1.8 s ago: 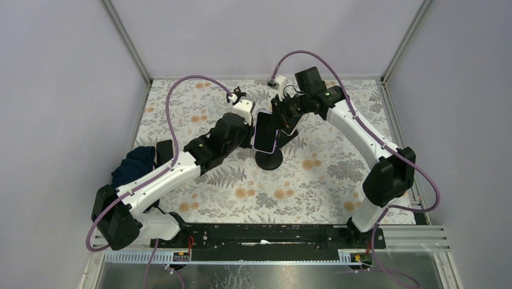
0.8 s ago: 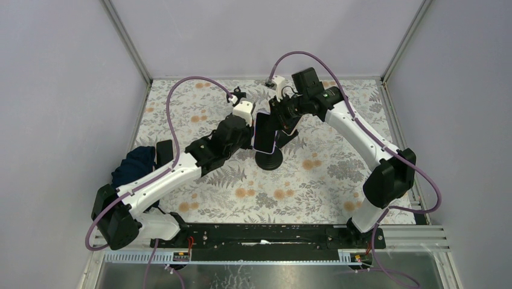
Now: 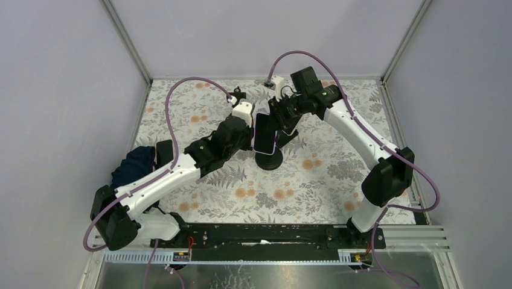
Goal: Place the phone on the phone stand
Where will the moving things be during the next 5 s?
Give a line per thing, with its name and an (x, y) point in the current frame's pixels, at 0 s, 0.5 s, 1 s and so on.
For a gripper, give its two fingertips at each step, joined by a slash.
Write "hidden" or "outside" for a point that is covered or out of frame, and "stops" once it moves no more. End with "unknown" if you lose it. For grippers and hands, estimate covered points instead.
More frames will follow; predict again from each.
phone with lavender case: (266, 133) (278, 119) (287, 109) (286, 116) (285, 123) (283, 131) (286, 131) (289, 129) (291, 131) (288, 133) (286, 138)
black round-base phone stand: (269, 151) (275, 140) (280, 133) (279, 141) (278, 149) (277, 158) (279, 157) (279, 154) (283, 156) stops
black folding phone stand: (286, 136) (291, 128) (294, 122) stops
phone with pale pink case: (293, 122) hidden hidden hidden hidden hidden hidden hidden (315, 105) stops
robot's left gripper: (254, 135)/(254, 135) (257, 132)/(257, 132) (253, 138)/(253, 138) (247, 144)/(256, 147) (259, 150)/(271, 157) (261, 155)/(273, 164) (265, 159)/(275, 168) (261, 168)/(271, 177) (251, 158)/(263, 170) (253, 155)/(265, 170) (268, 143)/(276, 159)
robot's right gripper: (269, 129)/(270, 128) (291, 106)/(293, 105) (288, 108)/(290, 107) (286, 118)/(288, 117) (285, 126)/(287, 125) (284, 128)/(286, 127) (288, 128)/(289, 126) (290, 125)/(291, 123) (292, 129)/(293, 128) (289, 131)/(289, 129) (289, 138)/(289, 135)

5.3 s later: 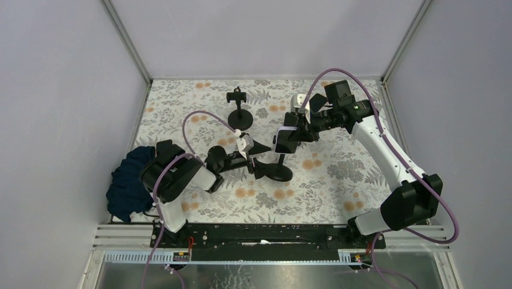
robot's left gripper: (271, 147)/(277, 163) (279, 147)/(284, 160) (284, 155)/(286, 162) (283, 158)/(283, 160) (278, 162)/(279, 164) (278, 164)/(279, 166) (279, 165)/(280, 167) (283, 165)/(283, 167) (286, 161)/(287, 163) (288, 159)/(288, 161) (290, 156)/(291, 158)
robot's right gripper: (288, 139)/(288, 137) (287, 141)/(287, 138) (287, 141)/(287, 139) (286, 141)/(286, 138) (283, 137)/(283, 134) (284, 132)/(285, 131) stops

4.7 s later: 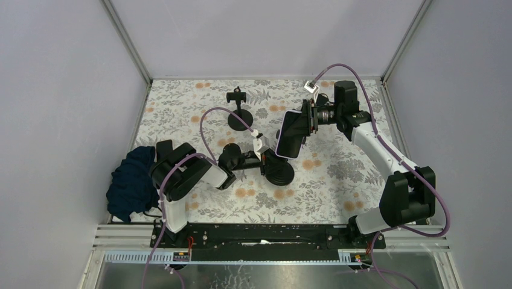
phone with lavender case: (291, 134) (293, 133) (300, 128) (304, 127) (312, 125) (337, 113) (367, 103) (372, 107) stops
black round-base phone stand: (283, 160) (285, 158) (293, 153) (294, 153) (303, 150) (328, 135) (360, 126) stops
robot's left gripper: (288, 159)/(289, 161) (290, 156)/(291, 158) (297, 147)/(298, 151) (300, 137)/(303, 149) (293, 135)/(300, 152) (273, 135)/(282, 154) (253, 140)/(264, 160) (244, 145)/(257, 164) (242, 146)/(255, 166) (238, 137)/(253, 154) (236, 137)/(251, 148)
robot's right gripper: (284, 134)/(284, 131) (286, 131)/(286, 128) (292, 126)/(293, 123) (297, 123)/(298, 121) (305, 121)/(307, 119) (334, 107)/(337, 105) (363, 98)/(368, 97) (363, 99)/(370, 98) (374, 91)/(384, 90) (380, 72)/(396, 64) (295, 111)/(304, 97)

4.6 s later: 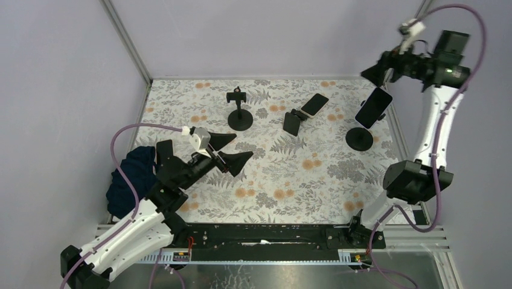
black folding phone stand: (294, 122) (294, 122) (294, 123) (293, 126) (286, 147) (276, 162) (274, 166) (274, 165) (276, 167) (280, 170) (281, 168)
robot's left gripper: (238, 136)/(254, 152) (235, 137)/(250, 145) (233, 140)/(249, 144) (238, 142)/(252, 143) (244, 157)/(252, 145) (256, 165)/(260, 148) (264, 170)/(268, 155) (262, 176)/(267, 163) (269, 170)/(269, 169) stops
robot's right gripper: (359, 74)/(375, 62) (292, 115)/(301, 102) (290, 123)/(295, 116) (293, 125)/(294, 124) (287, 144)/(287, 143) (277, 166)/(277, 165) (275, 171)/(275, 169) (275, 169)/(275, 167) (276, 173)/(276, 171) (279, 187)/(278, 173) (287, 153)/(294, 141)

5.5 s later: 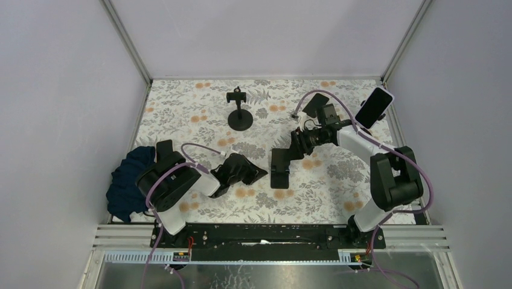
black folding phone stand: (280, 168) (277, 149) (279, 119) (280, 107) stops
robot's left gripper: (266, 170)/(266, 170) (248, 160)/(255, 156) (232, 141)/(246, 142) (219, 132)/(238, 136) (204, 136)/(225, 144) stops
robot's right gripper: (284, 159)/(288, 156) (279, 138)/(279, 138) (278, 100)/(278, 100) (286, 97)/(294, 94) (299, 95)/(318, 95) (304, 101)/(323, 105) (303, 108)/(321, 113) (304, 109)/(321, 113) (307, 120)/(320, 124) (303, 116)/(323, 120) (303, 105)/(322, 111)

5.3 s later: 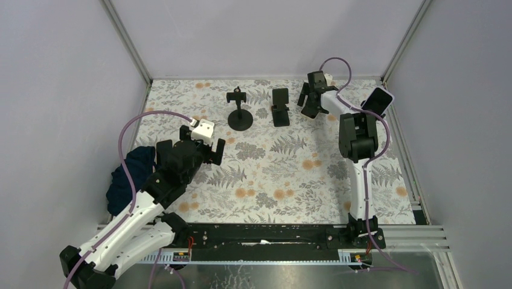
phone with pale pink case: (314, 106) (314, 106) (312, 115) (310, 122) (312, 122) (313, 121) (313, 121) (314, 121) (314, 121) (310, 129) (306, 137)
robot's left gripper: (200, 135)/(223, 144) (200, 135)/(222, 144) (199, 135)/(222, 143) (200, 135)/(222, 143) (199, 135)/(222, 143) (200, 135)/(222, 143) (200, 135)/(222, 143) (199, 135)/(222, 143) (200, 135)/(223, 144) (237, 139)/(254, 144) (265, 161)/(277, 158)
robot's right gripper: (303, 106)/(321, 111) (304, 107)/(321, 112) (305, 116)/(320, 119) (307, 139)/(323, 141) (302, 112)/(322, 115) (304, 112)/(323, 116) (306, 118)/(325, 122) (305, 118)/(324, 121) (306, 119)/(322, 121) (302, 125)/(317, 127) (297, 133)/(312, 137)

